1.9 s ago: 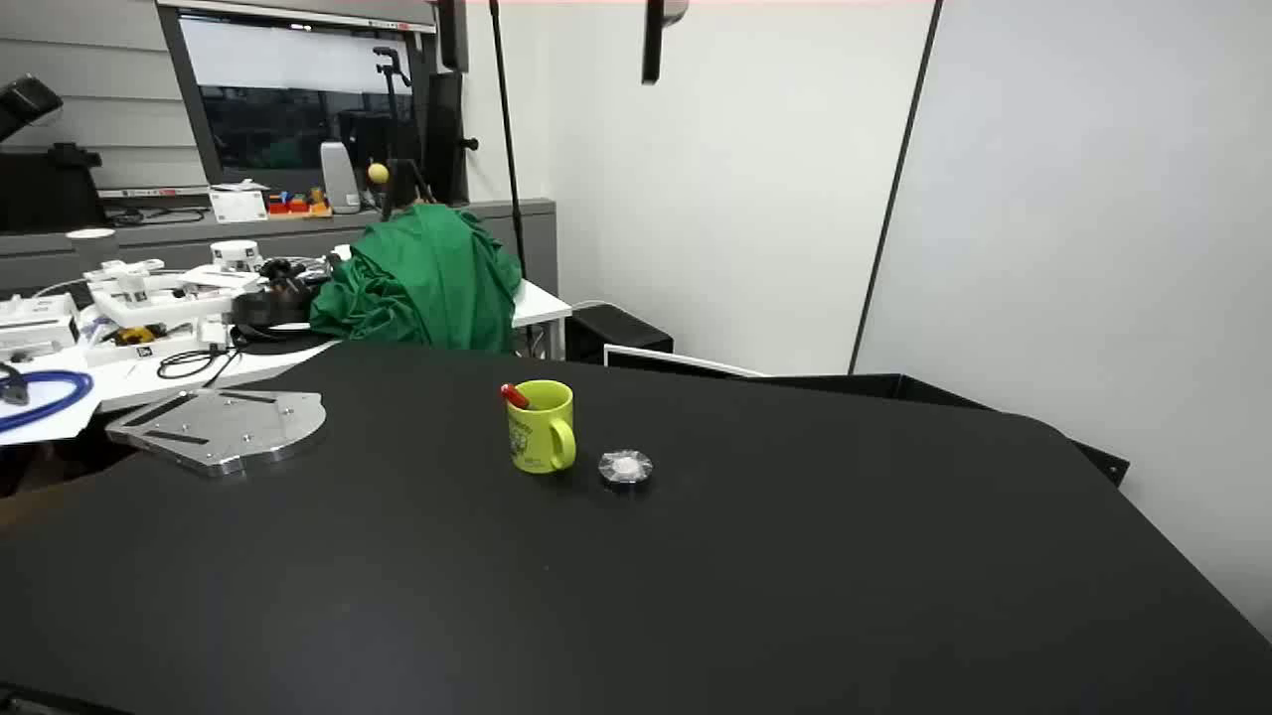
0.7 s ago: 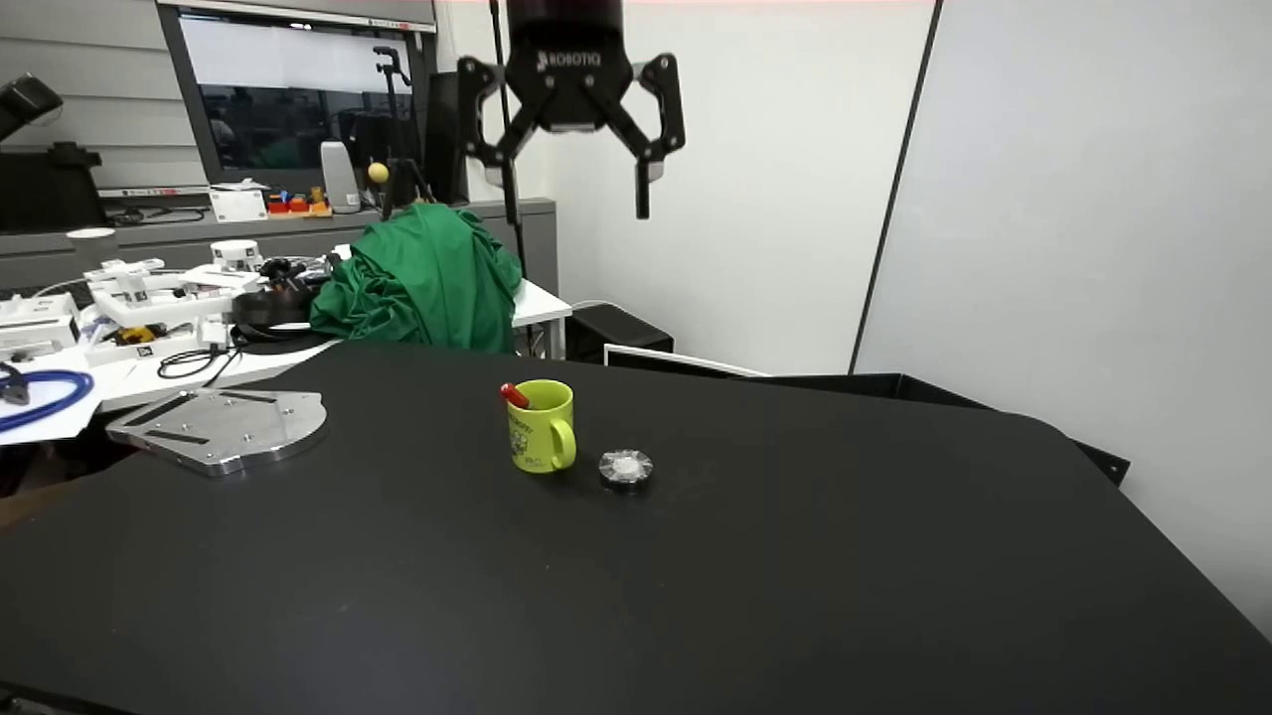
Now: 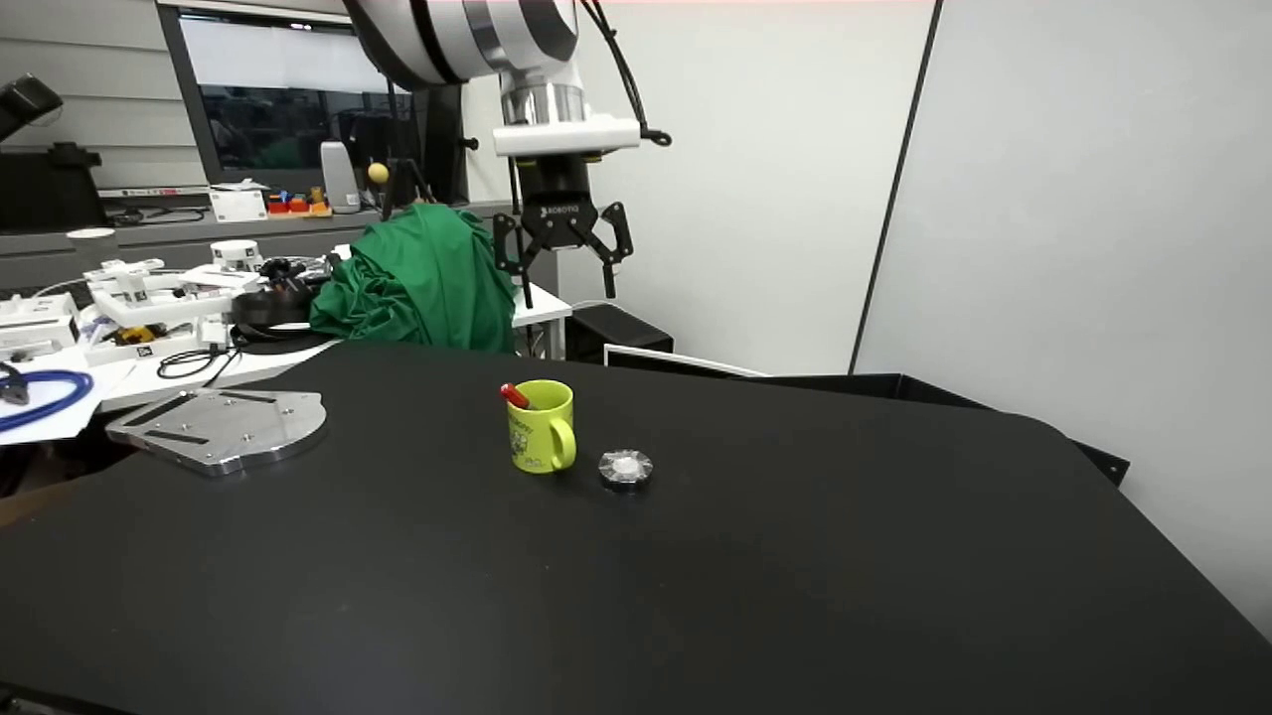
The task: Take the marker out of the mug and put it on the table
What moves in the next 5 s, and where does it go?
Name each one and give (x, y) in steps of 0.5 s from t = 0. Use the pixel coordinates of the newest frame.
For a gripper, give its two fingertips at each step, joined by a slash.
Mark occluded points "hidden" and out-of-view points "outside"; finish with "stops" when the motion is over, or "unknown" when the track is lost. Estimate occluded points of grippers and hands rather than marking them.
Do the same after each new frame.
gripper: (608, 297)/(535, 307) (580, 323)/(514, 332) (566, 323)/(499, 331) (555, 333)/(487, 339) (535, 360)/(465, 365) (530, 382)/(461, 387) (530, 382)/(461, 387) (529, 382)/(457, 386) (542, 369)/(472, 380) (544, 367)/(476, 378) (549, 365)/(483, 377)

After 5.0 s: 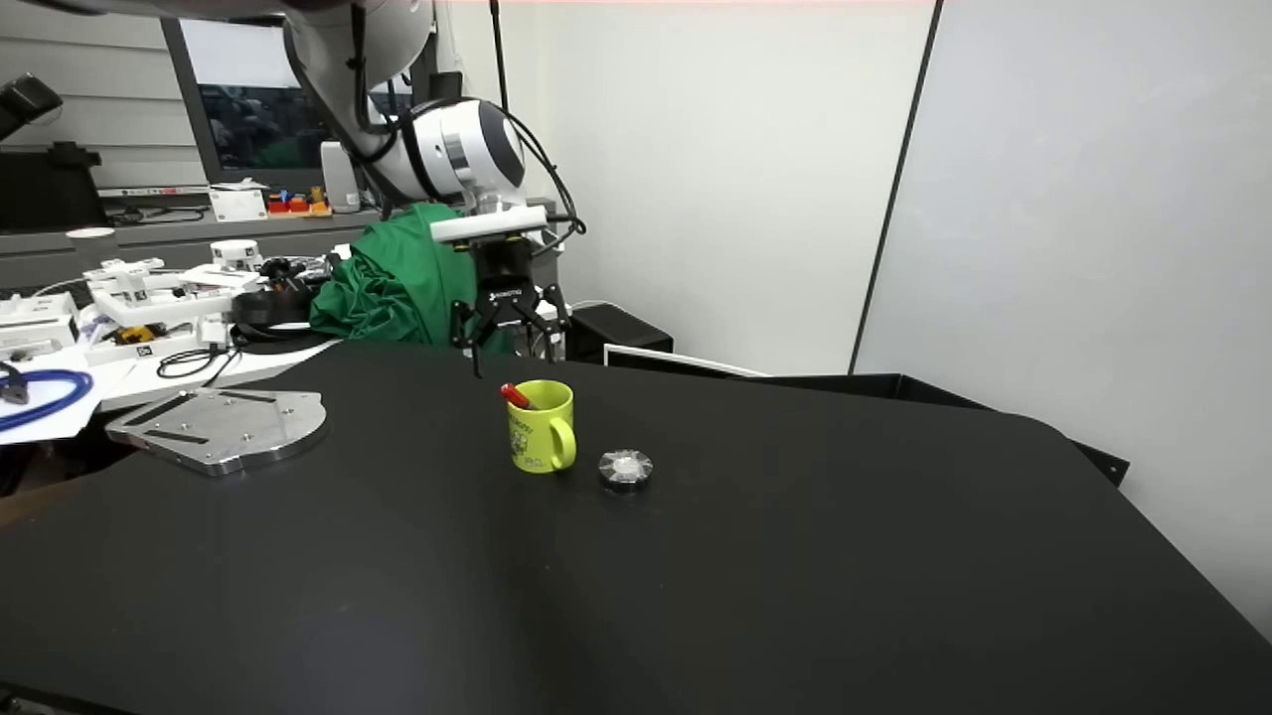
marker with red cap: (535, 419) (535, 419) (536, 420) (537, 423) (533, 423) (526, 425) (527, 425) (533, 406) (537, 352) (570, 339) (596, 344)
gripper: (549, 365)/(483, 377) (551, 374)/(486, 385) (543, 385)/(500, 393) (529, 391)/(520, 393) (532, 396)/(508, 399) (541, 397)/(499, 402) (526, 406)/(511, 408) (533, 387)/(518, 387) (541, 334)/(526, 334) (564, 309)/(548, 308) (616, 328)/(602, 327)

